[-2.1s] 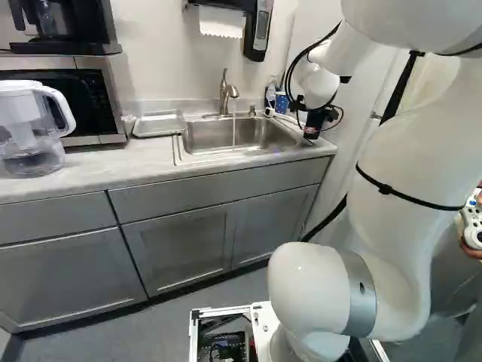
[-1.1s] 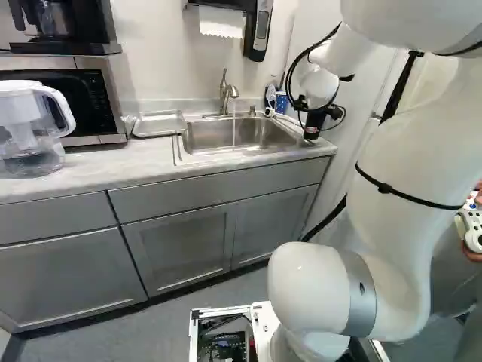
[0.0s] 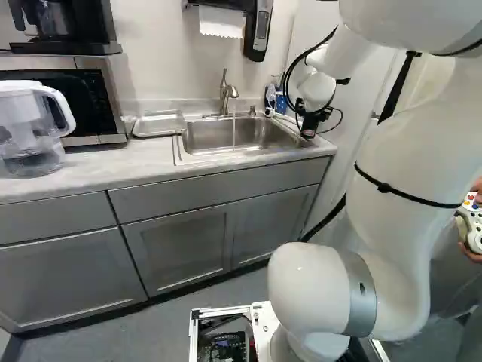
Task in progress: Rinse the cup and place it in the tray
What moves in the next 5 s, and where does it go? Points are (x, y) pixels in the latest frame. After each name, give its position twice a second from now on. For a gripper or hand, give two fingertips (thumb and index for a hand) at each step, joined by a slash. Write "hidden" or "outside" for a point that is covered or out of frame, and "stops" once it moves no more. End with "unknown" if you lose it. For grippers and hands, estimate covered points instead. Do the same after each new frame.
dark blue cup: (310, 124) (309, 122) (303, 115) (295, 111) (286, 109) (277, 115) (270, 119) (261, 123) (250, 129) (236, 134) (230, 136)
robot gripper: (303, 118)/(320, 119) (302, 115)/(319, 116) (296, 109)/(313, 110) (288, 104)/(304, 106) (280, 102)/(296, 104) (269, 108)/(286, 110) (262, 112)/(279, 113) (254, 115)/(271, 117) (242, 119)/(260, 122) (230, 122)/(247, 127) (224, 124)/(242, 130)
hand on the left: (477, 201)/(459, 207) outside outside outside outside (480, 190)/(456, 212) (480, 195)/(455, 217) (480, 197)/(453, 221) stops
hand on the right: (480, 244)/(459, 244) (480, 241)/(462, 238) (480, 239)/(466, 235) (480, 241)/(469, 239) (480, 245)/(471, 244) (480, 248)/(472, 247) (480, 255)/(469, 255) (480, 256)/(466, 255) (480, 257)/(465, 253) stops

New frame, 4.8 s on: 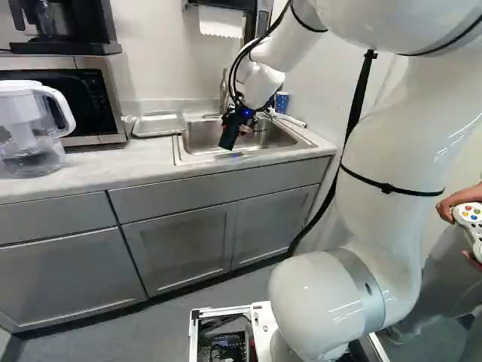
robot gripper: (224, 123)/(241, 129) (225, 125)/(242, 132) (225, 126)/(242, 132) (223, 126)/(240, 130) (225, 125)/(243, 126) (225, 122)/(243, 121) stops
hand on the left: (480, 200)/(451, 222) (480, 200)/(449, 221) (480, 204)/(448, 221) (480, 212)/(447, 220) (479, 217)/(447, 220) (479, 218)/(448, 222) (480, 217)/(448, 222) (479, 218)/(447, 223) (480, 217)/(447, 223) (480, 216)/(447, 224) (476, 217)/(444, 222)
hand on the right: (480, 256)/(462, 251) (480, 255)/(461, 251) (480, 253)/(459, 251) (478, 248)/(458, 250) (471, 245)/(457, 250) (466, 246)/(459, 252) (464, 248)/(459, 252) (466, 249)/(459, 253) (473, 254)/(459, 254) (479, 259)/(460, 255) (480, 252)/(459, 253)

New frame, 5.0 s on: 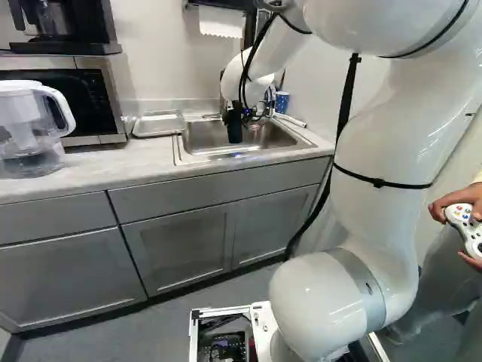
dark blue cup: (234, 127) (234, 127) (234, 127) (234, 127) (234, 127) (233, 127) (228, 127) (217, 127) (207, 123) (204, 114) (203, 103)
white game controller: (468, 229) (459, 219) (479, 222) hidden hidden hidden hidden hidden hidden hidden hidden
robot gripper: (225, 120)/(242, 118) (225, 120)/(242, 118) (225, 120)/(242, 118) (225, 120)/(242, 118) (225, 120)/(242, 118) (224, 120)/(242, 118) (218, 120)/(236, 118) (208, 119)/(226, 118) (197, 115)/(216, 114) (194, 105)/(213, 104) (192, 94)/(211, 94)
hand on the left: (476, 217)/(444, 222) (454, 202)/(439, 216) (480, 205)/(462, 225) outside outside outside outside outside outside outside outside
hand on the right: (480, 252)/(459, 253) (471, 219)/(449, 238) outside outside outside outside outside outside outside outside outside

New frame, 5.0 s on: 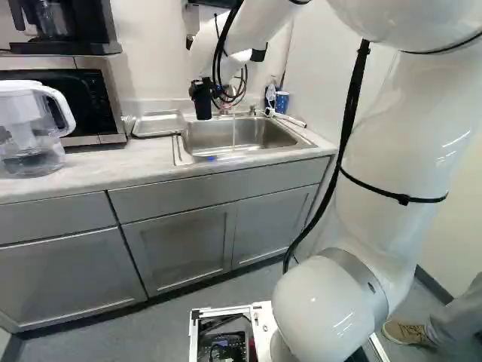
dark blue cup: (203, 103) (201, 93) (201, 91) (200, 91) (198, 92) (196, 91) (194, 90) (193, 89) (193, 87) stops
robot gripper: (192, 94)/(211, 94) (191, 84)/(210, 83) (191, 82)/(210, 81) (191, 81)/(210, 84) (192, 80)/(210, 87) (193, 79)/(208, 90) (194, 78)/(206, 92) (196, 77)/(204, 94) (200, 76)/(203, 94) (202, 76)/(202, 94) (204, 76)/(200, 94)

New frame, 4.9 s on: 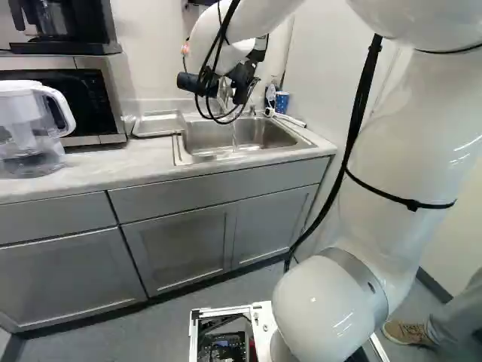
dark blue cup: (193, 84) (193, 84) (193, 84) (193, 84) (193, 84) (193, 86) (193, 88) (193, 90) (195, 91) stops
robot gripper: (204, 76)/(200, 94) (204, 76)/(200, 94) (204, 76)/(200, 94) (204, 76)/(200, 94) (203, 76)/(201, 94) (201, 76)/(202, 94) (197, 77)/(204, 94) (194, 77)/(205, 93) (193, 78)/(208, 91) (192, 79)/(209, 88) (192, 80)/(209, 85)

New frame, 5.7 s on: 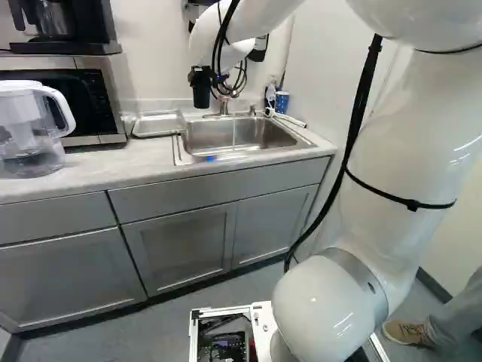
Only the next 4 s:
dark blue cup: (201, 91) (193, 91) (182, 92) (171, 96) (165, 99) (164, 102) (163, 105) (163, 110) (163, 114)
robot gripper: (191, 82)/(210, 81) (183, 82)/(202, 81) (171, 83)/(191, 82) (160, 87)/(180, 86) (155, 91)/(174, 90) (154, 95)/(173, 94) (153, 98)/(173, 97) (151, 102)/(174, 101) (150, 106)/(175, 105)

